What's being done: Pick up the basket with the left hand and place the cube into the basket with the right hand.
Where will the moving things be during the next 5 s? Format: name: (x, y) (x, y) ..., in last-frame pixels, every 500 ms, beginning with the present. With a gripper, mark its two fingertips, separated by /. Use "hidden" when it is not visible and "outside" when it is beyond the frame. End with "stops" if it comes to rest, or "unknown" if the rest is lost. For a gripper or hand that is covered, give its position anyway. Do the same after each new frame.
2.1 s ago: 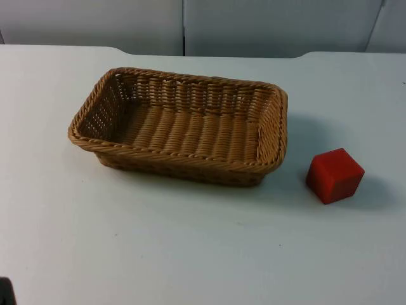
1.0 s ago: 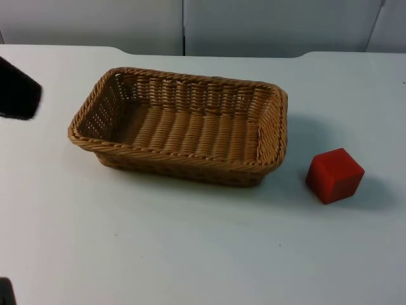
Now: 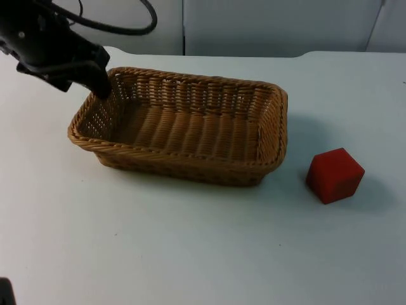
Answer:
brown wicker basket: (178, 126) (178, 132) (170, 114) (165, 83) (163, 56) (165, 53) (163, 51) (161, 46) (153, 35) (150, 30) (150, 29)
left gripper: (105, 96)/(66, 90) (98, 130)/(79, 126) (88, 107)/(69, 103) (78, 77)/(57, 76) (74, 61)/(52, 63) (76, 60)/(54, 62) (75, 59)/(53, 61) (74, 56)/(53, 58) (67, 46)/(48, 48) (65, 42)/(46, 44) (65, 41)/(46, 43)

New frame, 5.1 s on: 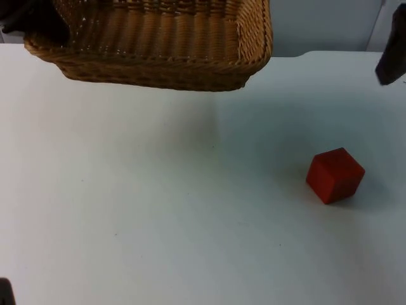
brown wicker basket: (150, 29) (150, 29) (150, 29) (150, 29) (149, 28) (146, 26) (144, 28) (141, 32) (140, 31) (142, 28) (155, 43)
red cube: (335, 176) (335, 176) (335, 176) (344, 150) hidden (222, 0) (205, 18) (178, 48) (176, 47) (178, 42) (189, 54)
left gripper: (65, 41)/(46, 43) (65, 41)/(46, 43) (65, 41)/(46, 43) (65, 41)/(46, 43) (64, 39)/(45, 41) (62, 37)/(44, 40) (61, 37)/(42, 39) (59, 38)/(41, 40) (58, 36)/(40, 39) (60, 35)/(42, 38) (71, 52)/(52, 54)
right gripper: (382, 82)/(405, 73) (339, 160)/(399, 148) (318, 180)/(378, 166) (322, 154)/(370, 142) outside outside outside (166, 12)/(226, 11) outside outside outside

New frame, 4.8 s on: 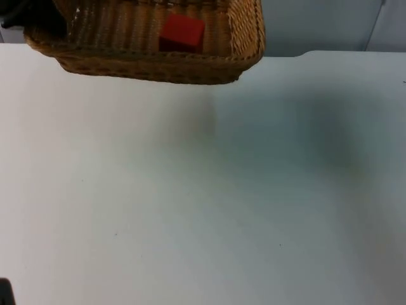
brown wicker basket: (147, 24) (164, 71) (160, 111) (160, 123) stops
red cube: (181, 36) (196, 81) (191, 120) (191, 135) stops
left gripper: (63, 34)/(44, 37) (81, 79)/(60, 81) (85, 116)/(64, 118) (92, 112)/(54, 123) outside outside outside outside outside outside outside

